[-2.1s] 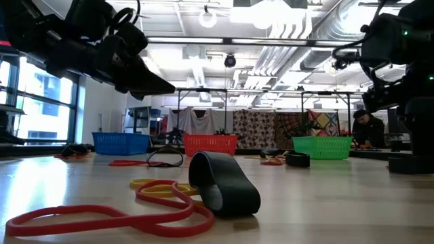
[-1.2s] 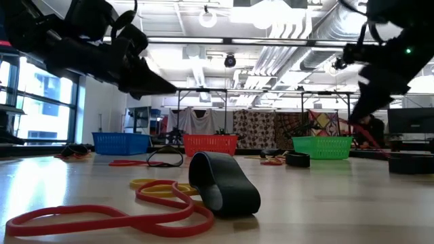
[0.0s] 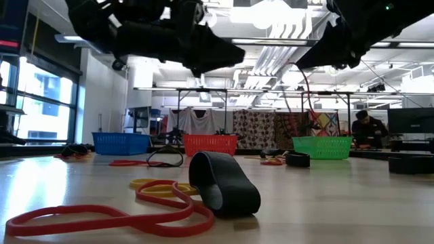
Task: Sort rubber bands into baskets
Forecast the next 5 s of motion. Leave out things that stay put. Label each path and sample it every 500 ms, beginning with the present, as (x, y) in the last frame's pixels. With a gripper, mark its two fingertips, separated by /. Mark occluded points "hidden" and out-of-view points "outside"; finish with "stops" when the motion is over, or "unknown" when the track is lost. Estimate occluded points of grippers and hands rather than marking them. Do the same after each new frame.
thin red rubber band: (299, 100) (290, 115) (284, 110) (279, 108) (271, 112) (249, 110) (219, 104) (185, 104) (148, 107) (124, 117) (123, 127)
robot's left gripper: (245, 58)/(246, 54) (269, 68)/(274, 63) (272, 73)/(276, 68) (274, 71)/(275, 68) (272, 74)/(272, 74) (265, 78)/(265, 78) (222, 62)/(222, 62) (181, 65)/(181, 65) (149, 72)/(149, 72) (129, 87)/(129, 87) (130, 106)/(130, 106)
robot's right gripper: (297, 65)/(297, 65) (291, 80)/(291, 80) (282, 72)/(282, 72) (281, 70)/(281, 70) (279, 67)/(280, 68) (279, 65)/(281, 71) (278, 64)/(279, 68) (275, 72)/(277, 75) (270, 85)/(273, 88) stops

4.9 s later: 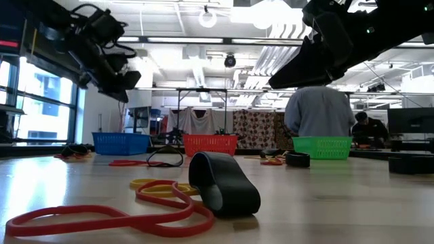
thin red rubber band: (122, 125) (127, 135) hidden hidden hidden hidden hidden hidden hidden hidden hidden
robot's left gripper: (128, 101)/(128, 101) (130, 119)/(130, 119) (121, 131)/(121, 131) (124, 139)/(125, 140) (129, 132)/(130, 134) (139, 114)/(140, 115) (113, 102)/(113, 102) (99, 110)/(100, 110) (69, 144)/(71, 146) (77, 145)/(80, 147) (75, 142)/(78, 145)

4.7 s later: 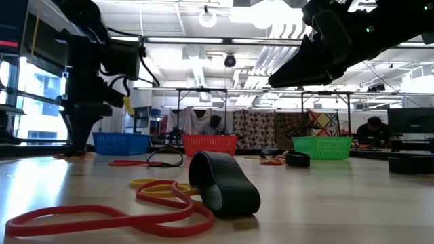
thin red rubber band: (71, 155) (70, 155) (70, 155) (69, 155) (68, 155) (67, 154) (63, 152) (59, 149) (82, 139) (113, 132) (88, 152)
wide black rubber band: (75, 150) (75, 150) (75, 150) (73, 151) (75, 151) (79, 151) (75, 149) (70, 145) (96, 122) (126, 106) (81, 141)
robot's left gripper: (78, 144)/(81, 147) (74, 141)/(77, 144) (75, 142)/(76, 143) (68, 145)/(69, 145) (63, 145)/(66, 148) (72, 146)/(75, 149) (64, 156)/(65, 159) (64, 149)/(64, 149) (77, 136)/(77, 135) (111, 111)/(110, 111) (70, 148)/(70, 148)

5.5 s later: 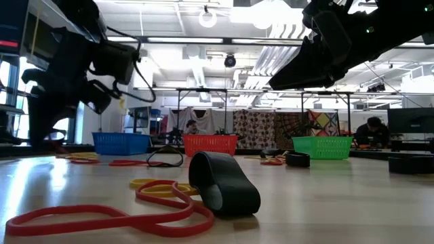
thin red rubber band: (71, 150) (57, 154) (50, 153) (45, 151) (41, 150) (40, 150) (37, 148) (28, 136) (23, 129) (26, 131) (31, 136)
wide black rubber band: (49, 140) (25, 149) (18, 149) (14, 146) (11, 145) (10, 143) (5, 135) hidden hidden (6, 104) (13, 109)
robot's left gripper: (29, 144)/(29, 144) outside outside outside outside outside outside outside outside outside outside
robot's right gripper: (270, 84)/(272, 87) (270, 85)/(273, 88) (270, 85)/(273, 88) (270, 85)/(273, 88) (270, 85)/(273, 88) (270, 85)/(273, 88) (271, 85)/(273, 88) (271, 86)/(273, 88) (252, 65)/(253, 71) (177, 74)/(180, 80) (120, 86)/(127, 93)

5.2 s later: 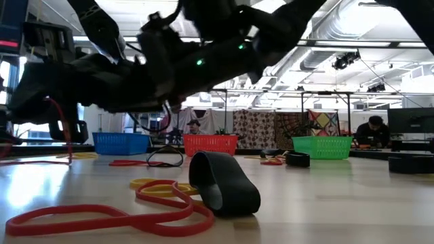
thin red rubber band: (33, 138) (38, 150) (43, 162) (46, 169) stops
wide black rubber band: (16, 110) (47, 112) (78, 114) (110, 104) (152, 78) (191, 67) (200, 80) (209, 83) (214, 75) (223, 76) (246, 80)
robot's left gripper: (12, 120)/(8, 110) (52, 107)/(48, 97) (62, 105)/(57, 95) (59, 107)/(58, 106) (142, 78)/(142, 78) (198, 76)/(198, 76) (208, 92)/(208, 92) (211, 95)/(211, 94) (217, 88)/(216, 85) (211, 96)/(209, 93) (214, 91)/(212, 89)
robot's right gripper: (102, 104)/(111, 108) (87, 106)/(98, 110) (96, 111)/(97, 111) (122, 132)/(122, 132) (170, 105)/(170, 105) (195, 81)/(198, 82) (201, 84)/(205, 84) (208, 86)/(208, 86) (212, 75)/(212, 75) (211, 73)/(211, 73) (234, 64)/(234, 64)

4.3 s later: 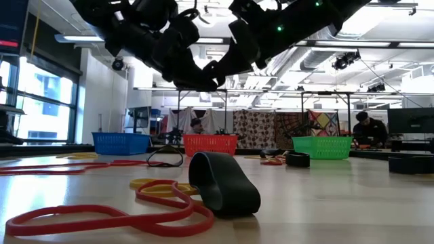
wide black rubber band: (214, 75) (237, 78) (260, 82) (285, 107) (310, 133) hidden hidden hidden hidden hidden hidden
robot's left gripper: (215, 90)/(215, 88) (210, 98)/(208, 95) (207, 92)/(207, 91) (207, 91)/(206, 90) (207, 91)/(206, 90) (207, 90)/(206, 89) (207, 90)/(206, 89) (207, 90)/(206, 89) (206, 92)/(205, 91) (199, 99)/(198, 98) (199, 98)/(197, 97)
robot's right gripper: (211, 75)/(211, 75) (220, 64)/(220, 64) (256, 86)/(256, 86) (302, 117)/(302, 117) (313, 139)/(313, 139) (317, 154)/(317, 154) (312, 155)/(319, 154) (302, 131)/(310, 130) (289, 120)/(290, 120) (277, 108)/(277, 108) (325, 95)/(325, 95)

